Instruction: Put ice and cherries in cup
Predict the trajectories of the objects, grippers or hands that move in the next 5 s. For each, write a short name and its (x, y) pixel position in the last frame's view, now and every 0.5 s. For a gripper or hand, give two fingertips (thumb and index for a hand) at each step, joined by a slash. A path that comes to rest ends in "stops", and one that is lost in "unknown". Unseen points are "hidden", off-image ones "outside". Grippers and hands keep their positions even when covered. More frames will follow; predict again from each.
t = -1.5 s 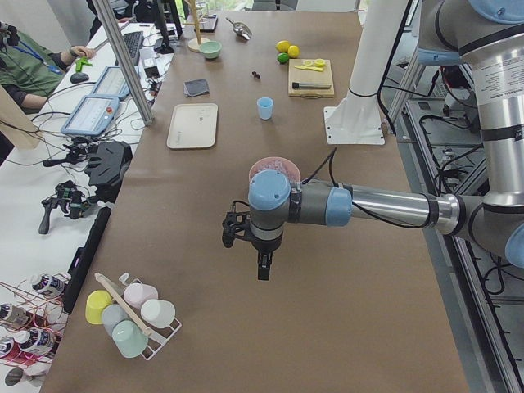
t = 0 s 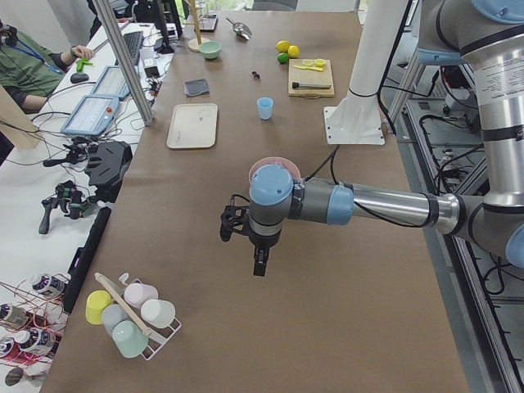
robot's left gripper: (256, 270)/(261, 241) (236, 265)/(246, 238) (227, 256)/(240, 230) (231, 237)/(242, 211) (243, 224)/(251, 199) (247, 215)/(252, 193) (258, 200)/(262, 180) (276, 186)/(278, 167) (284, 187)/(286, 169) (284, 191)/(286, 173) (282, 191)/(285, 174)
robot's right gripper: outside outside outside (265, 2)/outside (265, 5)/(264, 1) stops

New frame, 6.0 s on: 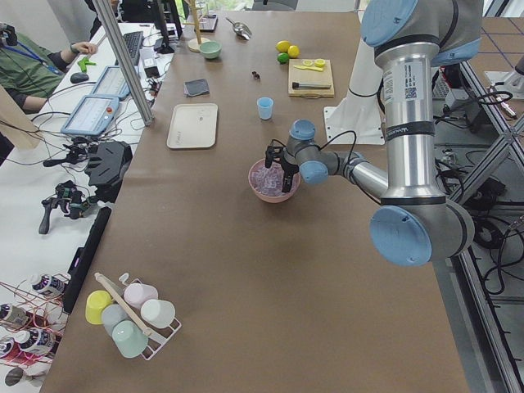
clear ice cube: (285, 188) (285, 188) (285, 188) (287, 183) (280, 159) (271, 134) (264, 115) (264, 101) (265, 99) hidden hidden
human hand on the right: (87, 52)/(96, 51) (86, 52)/(95, 51) (85, 52)/(94, 52) (81, 55)/(90, 53) (80, 54)/(90, 54) (81, 54)/(91, 55) (83, 56)/(92, 56) (80, 59)/(89, 58) stops
robot's left gripper: (284, 192)/(286, 177) (285, 191)/(286, 180) (285, 190)/(286, 181) (286, 185)/(287, 176) (283, 165)/(284, 156) (269, 129)/(269, 119) (260, 108)/(260, 99) (264, 98)/(264, 89) (264, 97)/(264, 89) (266, 98)/(267, 90) (268, 100)/(269, 90)

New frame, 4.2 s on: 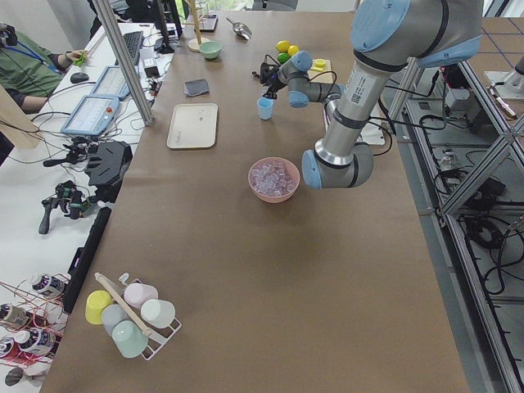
robot's left gripper: (265, 97)/(265, 89) (267, 99)/(267, 91) (268, 101)/(269, 87) (269, 102)/(271, 84) (271, 110)/(275, 93) (263, 132)/(270, 116) (260, 154)/(269, 140) (255, 169)/(261, 159) (252, 173)/(258, 163) stops

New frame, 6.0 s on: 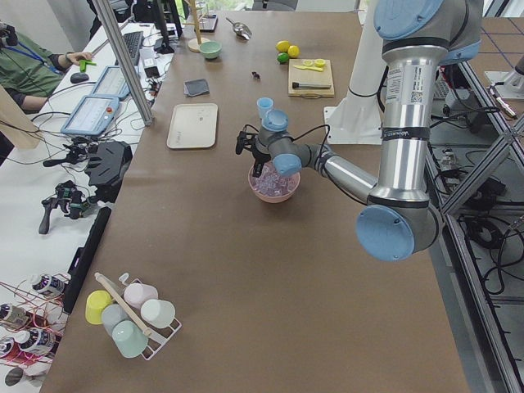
clear ice cube: (256, 175) (256, 175) (256, 175) (256, 174) (256, 173) (258, 155) (261, 133) (264, 115) (266, 104) hidden hidden
robot's left gripper: (255, 177)/(257, 166) (255, 176)/(257, 167) (255, 177)/(257, 168) (255, 176)/(257, 169) (255, 175)/(257, 170) (258, 161)/(260, 156) (258, 134)/(259, 129) (264, 112)/(264, 107) (265, 101)/(265, 97) (265, 101)/(265, 93) (269, 105)/(269, 88)

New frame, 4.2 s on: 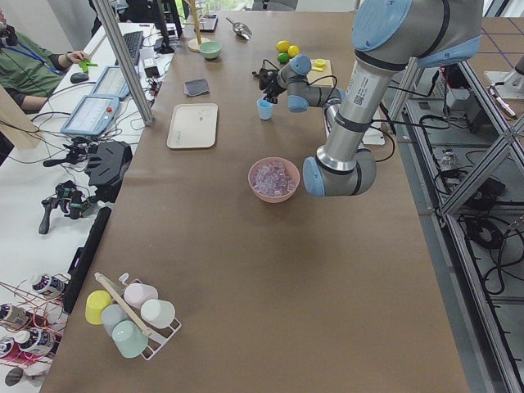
robot's left gripper: (265, 100)/(265, 95) (265, 101)/(265, 92) (272, 107)/(273, 90) (262, 124)/(267, 107) (242, 176)/(254, 159) (241, 256)/(256, 232) (256, 301)/(271, 272) (259, 302)/(273, 273) (265, 306)/(278, 277) (269, 309)/(282, 279) (270, 310)/(283, 280)
robot's right gripper: (266, 11)/(265, 6) (266, 12)/(265, 7) (265, 13)/(264, 8) (257, 25)/(258, 20) (253, 46)/(255, 39) (258, 63)/(260, 54) (262, 75)/(263, 64) (261, 77)/(258, 66) (256, 76)/(251, 65) (253, 81)/(248, 73) (254, 82)/(249, 75)

